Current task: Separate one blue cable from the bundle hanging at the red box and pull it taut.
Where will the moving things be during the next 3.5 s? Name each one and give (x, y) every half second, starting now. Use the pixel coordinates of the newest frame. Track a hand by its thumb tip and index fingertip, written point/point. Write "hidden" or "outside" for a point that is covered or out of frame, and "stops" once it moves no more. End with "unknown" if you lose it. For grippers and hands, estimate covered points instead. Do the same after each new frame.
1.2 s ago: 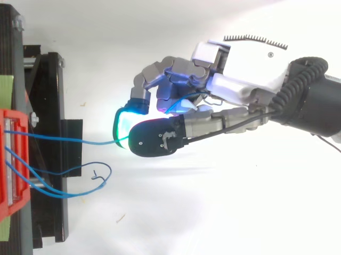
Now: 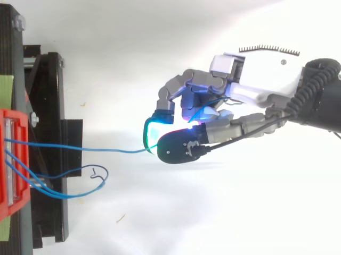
blue cable: (121, 151) (119, 157) stops
five-fingered robot hand: (160, 149)/(155, 151) (155, 154)/(148, 155) stops

